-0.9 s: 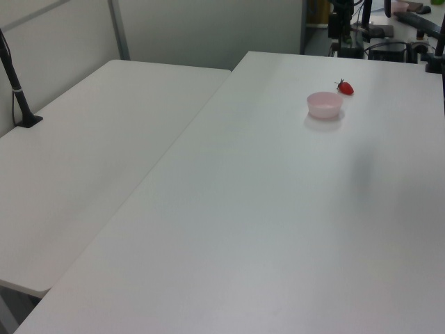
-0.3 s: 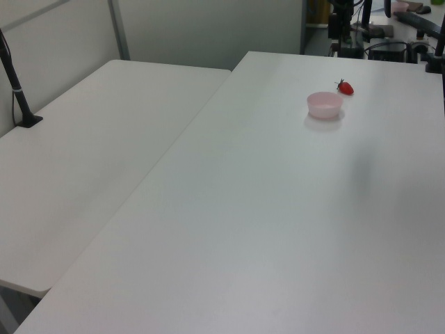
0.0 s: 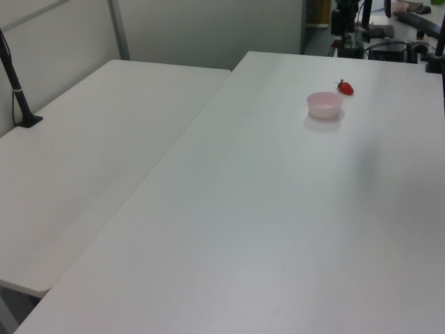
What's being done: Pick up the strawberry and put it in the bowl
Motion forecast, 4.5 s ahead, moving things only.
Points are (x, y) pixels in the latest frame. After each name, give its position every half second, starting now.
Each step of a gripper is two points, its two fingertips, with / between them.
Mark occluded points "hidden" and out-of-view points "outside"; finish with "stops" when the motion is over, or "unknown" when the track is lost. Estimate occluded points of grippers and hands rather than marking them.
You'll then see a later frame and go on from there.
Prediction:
red strawberry: (346, 88) (346, 88) (346, 88) (346, 88) (346, 88) (346, 89) (350, 75) (330, 75) (326, 106) (325, 109)
gripper: (350, 33)/(340, 47) (369, 29)/(355, 41) (368, 41)/(351, 50) (355, 65)/(340, 73) (351, 83)/(336, 91) (345, 89)/(336, 94) (350, 79)/(342, 84) (328, 77)/(320, 80) (329, 85)/(317, 92) (323, 62)/(310, 74)

